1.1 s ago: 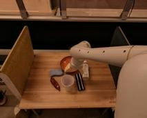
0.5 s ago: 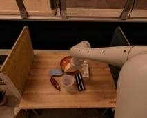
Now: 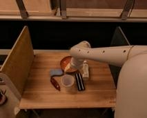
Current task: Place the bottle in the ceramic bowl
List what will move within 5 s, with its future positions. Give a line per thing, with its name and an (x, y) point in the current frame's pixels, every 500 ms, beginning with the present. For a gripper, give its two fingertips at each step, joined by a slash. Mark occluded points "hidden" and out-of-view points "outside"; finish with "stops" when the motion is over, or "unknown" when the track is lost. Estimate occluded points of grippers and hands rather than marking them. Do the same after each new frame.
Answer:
white labeled bottle: (86, 71) (86, 71) (86, 71) (86, 71) (86, 71) (86, 71) (86, 71) (86, 71) (86, 70) (88, 69) (85, 60)
robot's right gripper: (66, 72)/(82, 73) (66, 72)/(82, 73) (66, 72)/(82, 72) (76, 64)/(92, 63) (76, 64)/(92, 63) (81, 68)/(96, 69) (81, 72)/(95, 73) (82, 74)/(96, 76) (82, 72)/(94, 74) (85, 73)/(89, 74) (88, 62)/(88, 62)

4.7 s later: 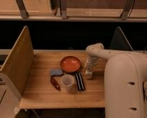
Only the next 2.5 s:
white labeled bottle: (89, 69) (83, 54) (72, 58) (72, 60) (71, 61) (71, 61)
robot's right gripper: (88, 71)/(89, 72) (84, 56)/(85, 56) (73, 60)/(74, 60) (72, 63)/(73, 63) (72, 63)/(73, 63) (68, 64)/(76, 63)

